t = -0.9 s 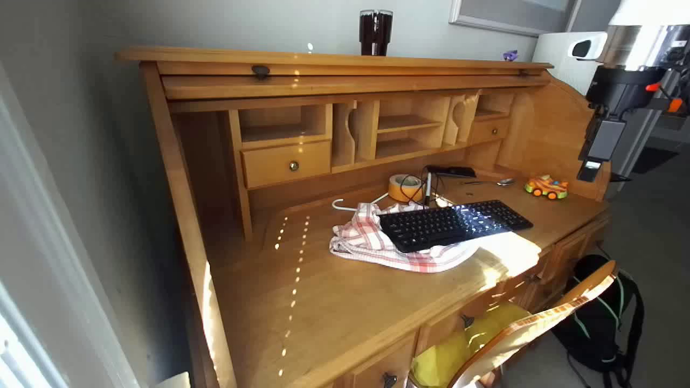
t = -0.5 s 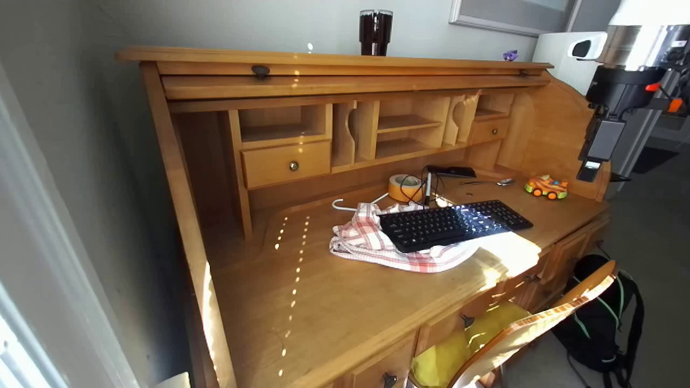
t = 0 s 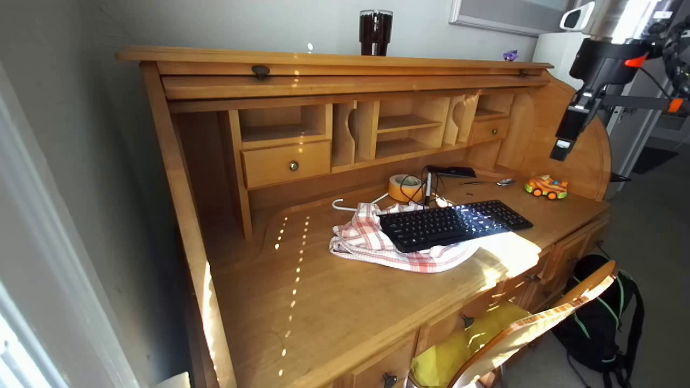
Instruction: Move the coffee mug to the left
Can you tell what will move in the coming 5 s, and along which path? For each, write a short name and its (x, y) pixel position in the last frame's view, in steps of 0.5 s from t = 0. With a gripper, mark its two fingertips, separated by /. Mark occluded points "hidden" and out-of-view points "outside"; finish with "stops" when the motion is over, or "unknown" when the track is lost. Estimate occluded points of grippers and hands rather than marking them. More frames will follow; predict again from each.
gripper: (561, 150)/(556, 158) (505, 102)/(505, 102) (453, 51)/(453, 51) (439, 38)/(439, 38) (434, 10)/(433, 10) (421, 12)/(420, 12) (405, 28)/(405, 28) (397, 32)/(396, 32) (397, 31)/(396, 31) (396, 29)/(396, 29) (391, 29)/(391, 29)

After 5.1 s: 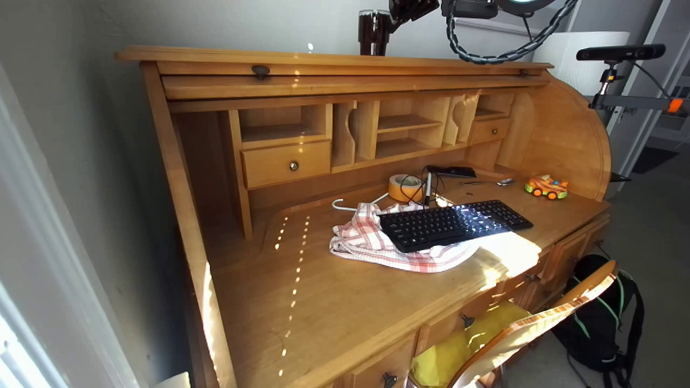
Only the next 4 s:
dark coffee mug: (374, 32) (369, 33) (365, 33) (362, 33) (358, 33) stops
gripper: (389, 29)/(389, 29) (384, 30)/(384, 30) (380, 35)/(380, 35) (377, 37)/(377, 37) (373, 35)/(373, 35) (370, 32)/(370, 32) outside outside outside/(523, 12)

